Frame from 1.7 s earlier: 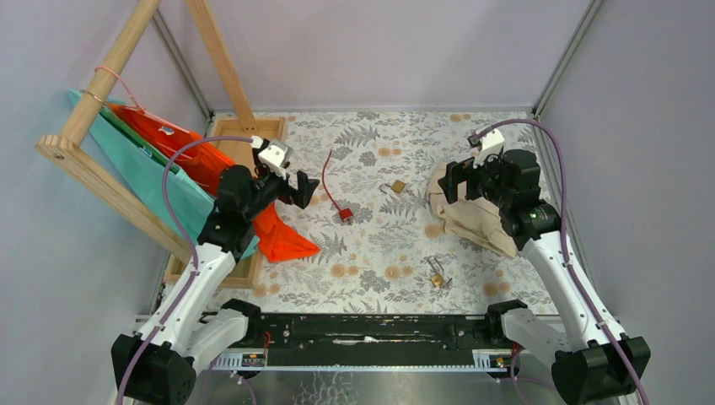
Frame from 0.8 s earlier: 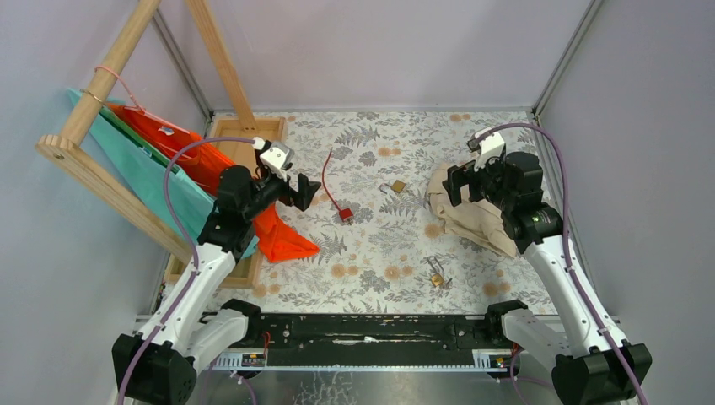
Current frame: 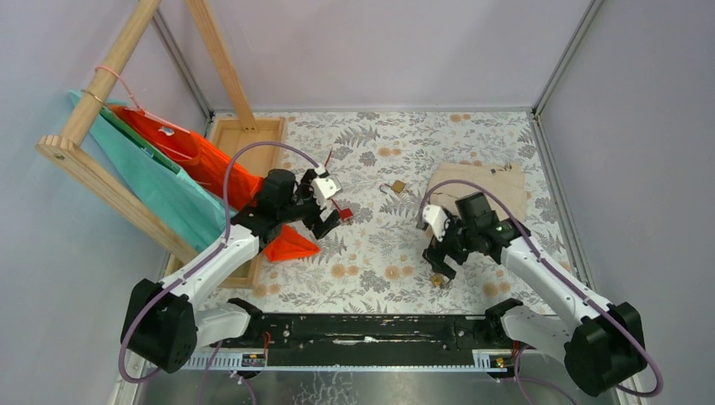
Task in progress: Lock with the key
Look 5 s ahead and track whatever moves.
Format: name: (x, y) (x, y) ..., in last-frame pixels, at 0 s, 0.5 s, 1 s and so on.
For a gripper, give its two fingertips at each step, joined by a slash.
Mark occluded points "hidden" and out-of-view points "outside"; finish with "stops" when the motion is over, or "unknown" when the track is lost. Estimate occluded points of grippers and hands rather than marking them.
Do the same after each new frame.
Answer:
small long-shackle brass padlock: (435, 274) hidden hidden (431, 271) hidden hidden (395, 236) (389, 230) (389, 230) (388, 230) (390, 219)
robot's left gripper: (328, 197)/(342, 223) (332, 200)/(345, 227) (332, 198)/(345, 224) (332, 193)/(345, 220) (331, 194)/(345, 222) (336, 197)/(348, 225) (362, 205)/(363, 236) (377, 226)/(377, 242) (379, 232)/(379, 240) (380, 232)/(380, 232) (380, 220)/(380, 220)
robot's right gripper: (434, 269)/(446, 242) (436, 293)/(442, 267) (424, 274)/(426, 263) (421, 274)/(425, 251) (431, 281)/(432, 261) (430, 270)/(430, 264) (401, 241)/(401, 233) (398, 240)/(398, 232) (398, 239)/(398, 232) (397, 241)/(397, 231) (394, 234)/(397, 209)

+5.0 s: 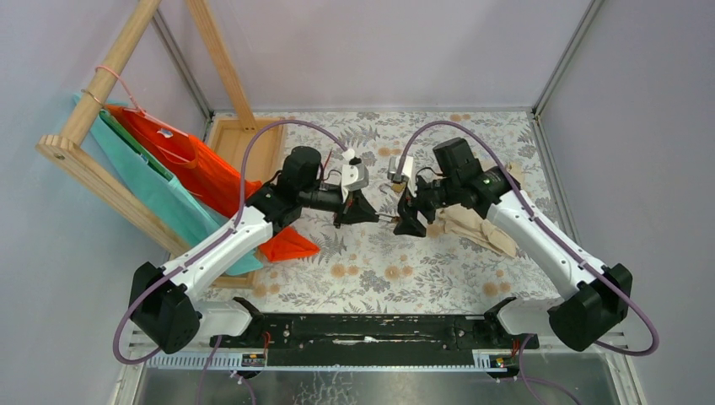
small long-shackle brass padlock: (390, 218) (392, 215) (392, 216) (391, 220) (390, 221) (390, 221) (389, 219) (385, 215) (385, 215) (383, 213) (378, 204)
robot's left gripper: (381, 219)/(381, 219) (384, 216)/(384, 216) (383, 216)/(383, 216) (383, 219)/(383, 219) (384, 222)/(384, 222) (387, 225)/(387, 225) (380, 220)/(380, 220) (374, 215)/(374, 215) (374, 215)/(374, 215) (373, 213)/(373, 213) (366, 205)/(366, 205)
robot's right gripper: (395, 231)/(398, 207) (401, 224)/(403, 211) (398, 224)/(399, 220) (396, 228)/(396, 225) (394, 228)/(395, 225) (395, 231)/(396, 227) (395, 225)/(399, 201) (397, 221)/(399, 201) (396, 217)/(397, 210) (396, 212)/(396, 212) (414, 218)/(414, 218)

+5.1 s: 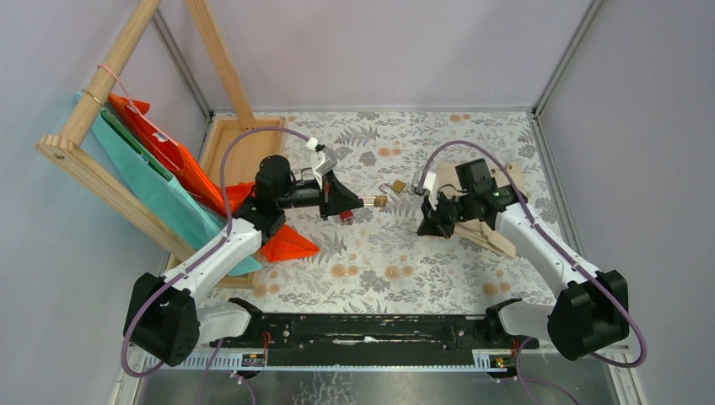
small long-shackle brass padlock: (377, 201) (372, 191) (381, 205) (408, 227) (417, 238) stops
robot's left gripper: (365, 203)/(365, 203) (360, 192)/(360, 192) (367, 203)/(367, 203) (404, 225)/(404, 225) (408, 237)/(412, 238) (388, 216)/(401, 227) (355, 198)/(371, 215) (343, 185)/(361, 206) (339, 176)/(357, 199) stops
robot's right gripper: (418, 232)/(418, 232) (420, 258)/(421, 255) (419, 232)/(433, 213) (435, 217)/(455, 200) (444, 212)/(465, 198) (442, 223)/(461, 209) (440, 221)/(458, 207) (405, 198)/(422, 184) (393, 194)/(408, 179) (394, 197)/(405, 183) (398, 192)/(404, 184)

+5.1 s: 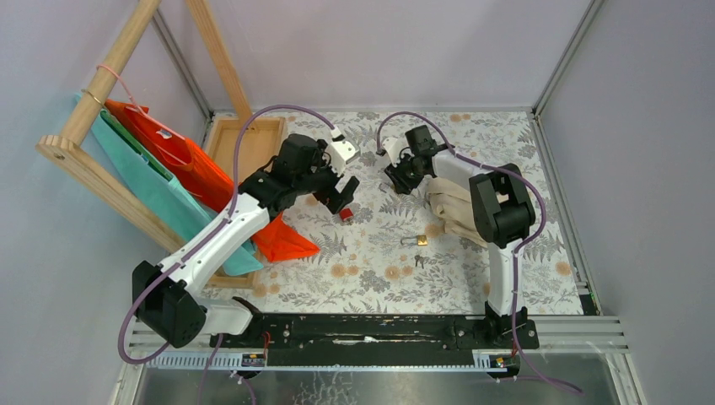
large brass padlock: (395, 187) (394, 177) (392, 188) (390, 196) (387, 202) (386, 205) (385, 205) (384, 207) (384, 197) stops
robot's left gripper: (334, 175)/(353, 198) (336, 181)/(353, 203) (363, 177)/(372, 195) (375, 193)/(378, 200) (377, 202)/(377, 205) (376, 204)/(376, 213) (375, 211)/(375, 211) (375, 210)/(375, 210) (377, 201)/(377, 201) stops
robot's right gripper: (398, 192)/(404, 184) (399, 183)/(404, 174) (396, 194)/(400, 185) (395, 205)/(397, 196) (392, 209)/(394, 201) (392, 212)/(393, 205) (392, 212)/(393, 204) (391, 211)/(393, 196) (389, 202)/(390, 192) (387, 200)/(387, 197) (387, 196)/(388, 193)

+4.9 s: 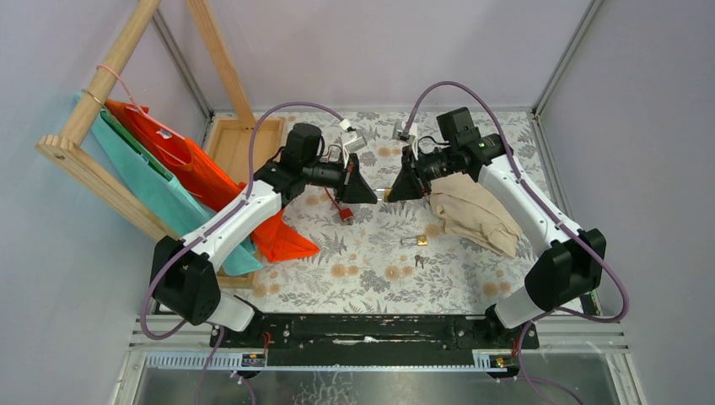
large brass padlock: (384, 195) (386, 191) (388, 192) (391, 197) (389, 200) (388, 199) (387, 200) (387, 201) (383, 200) (374, 186) (350, 159)
robot's left gripper: (380, 200)/(380, 200) (382, 196)/(382, 196) (386, 198)/(386, 198) (392, 205)/(392, 205) (388, 209)/(388, 209) (380, 205)/(380, 205) (379, 205)/(379, 205) (379, 206)/(379, 206) (376, 205)/(376, 205) (369, 194)/(369, 194) (346, 166)/(346, 166)
robot's right gripper: (387, 198)/(388, 195) (387, 193)/(388, 190) (388, 194)/(389, 192) (392, 200)/(393, 197) (384, 210)/(388, 188) (390, 212)/(394, 187) (396, 210)/(398, 201) (397, 208)/(398, 203) (406, 205)/(407, 200) (405, 211)/(406, 207) (382, 252)/(383, 248)

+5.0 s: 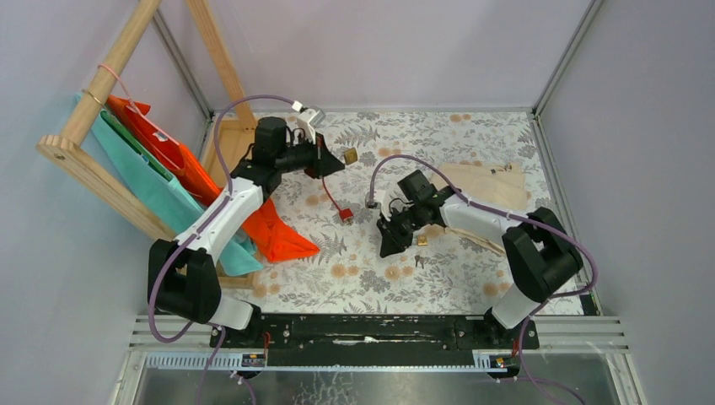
large brass padlock: (349, 157) (350, 161) (361, 184) (376, 215) (385, 240) stops
robot's left gripper: (345, 165)/(345, 165) (346, 168)/(346, 168) (358, 191)/(358, 191) (379, 233)/(379, 233) (382, 242)/(383, 242) (380, 246)/(381, 246) (376, 244)/(381, 245) (370, 235)/(380, 239) (354, 196)/(371, 207) (342, 198)/(358, 209) (342, 206)/(350, 220)
robot's right gripper: (381, 254)/(382, 251) (381, 264)/(383, 258) (390, 245)/(398, 225) (413, 214)/(426, 196) (413, 216)/(426, 198) (413, 216)/(426, 199) (413, 216)/(426, 199) (413, 216)/(427, 199) (419, 208)/(436, 189) (429, 196)/(450, 179) (426, 199)/(445, 183)

